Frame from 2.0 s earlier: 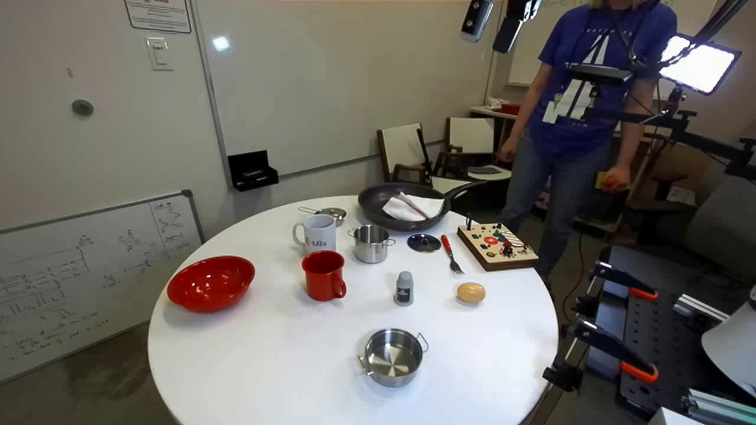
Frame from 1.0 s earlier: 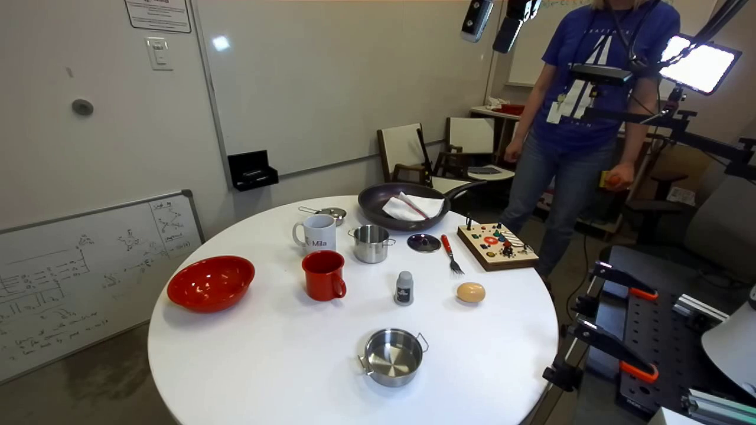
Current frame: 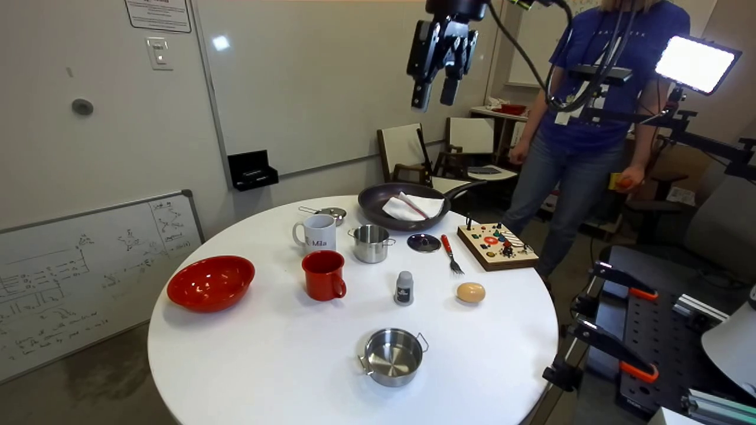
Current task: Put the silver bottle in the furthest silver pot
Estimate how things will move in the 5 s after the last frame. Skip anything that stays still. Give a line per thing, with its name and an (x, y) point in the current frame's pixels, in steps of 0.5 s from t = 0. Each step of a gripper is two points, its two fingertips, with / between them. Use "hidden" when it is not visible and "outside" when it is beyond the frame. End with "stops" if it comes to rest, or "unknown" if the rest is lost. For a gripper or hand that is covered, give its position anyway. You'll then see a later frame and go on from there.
gripper: (444, 100)/(418, 105) (421, 161)/(400, 172) (410, 209)/(391, 220) (407, 226)/(386, 235) (410, 242)/(383, 255) (417, 244)/(388, 260) (413, 244)/(387, 259) (411, 253)/(386, 269) (413, 258)/(390, 275) (416, 265)/(394, 281) (419, 268)/(398, 285)

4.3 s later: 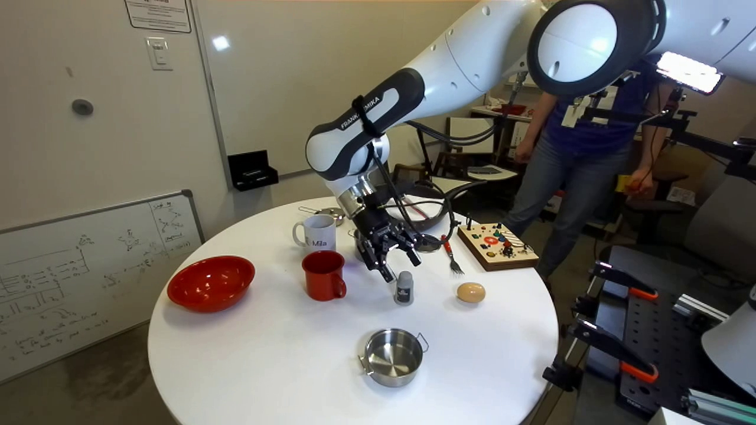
small silver shaker bottle: (404, 288) (404, 288) (404, 288) (404, 288) (404, 288) (404, 287) (404, 287) (406, 286) (406, 267) (395, 247) (385, 229)
gripper: (415, 263)/(393, 279) (418, 267)/(397, 283) (419, 270)/(398, 287) (414, 272)/(394, 289) (415, 272)/(395, 289) (415, 273)/(397, 289) (414, 280)/(404, 289) (415, 279)/(407, 287) (417, 260)/(408, 268) (403, 236)/(393, 243) (395, 225)/(383, 231)

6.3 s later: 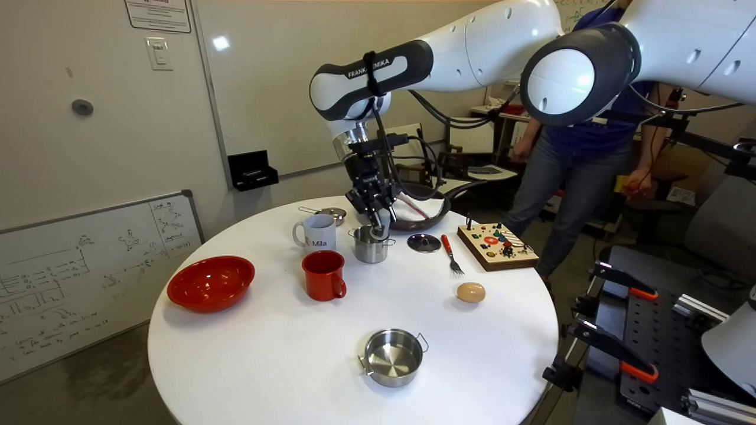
small silver shaker bottle: (380, 224) (379, 223) (378, 221) (376, 220) (373, 223) (370, 224) stops
gripper: (390, 221)/(378, 226) (390, 218)/(378, 223) (387, 215)/(375, 219) (384, 218)/(371, 223) (379, 220)/(366, 225) (378, 220)/(364, 224) (376, 220)/(362, 224) stops

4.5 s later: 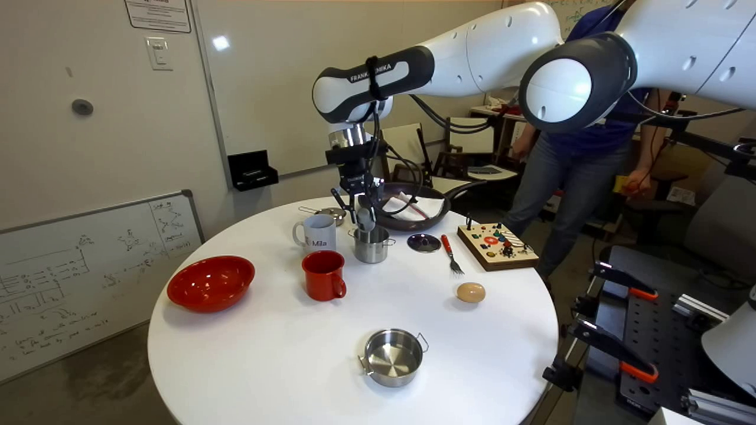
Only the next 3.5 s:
small silver shaker bottle: (365, 222) (365, 222) (368, 237) stops
gripper: (371, 219)/(356, 222) (371, 219)/(356, 223) (372, 219)/(355, 223) (379, 213)/(346, 220) (377, 214)/(344, 221) (365, 200)/(331, 205) (354, 183)/(317, 188) (357, 176)/(320, 181)

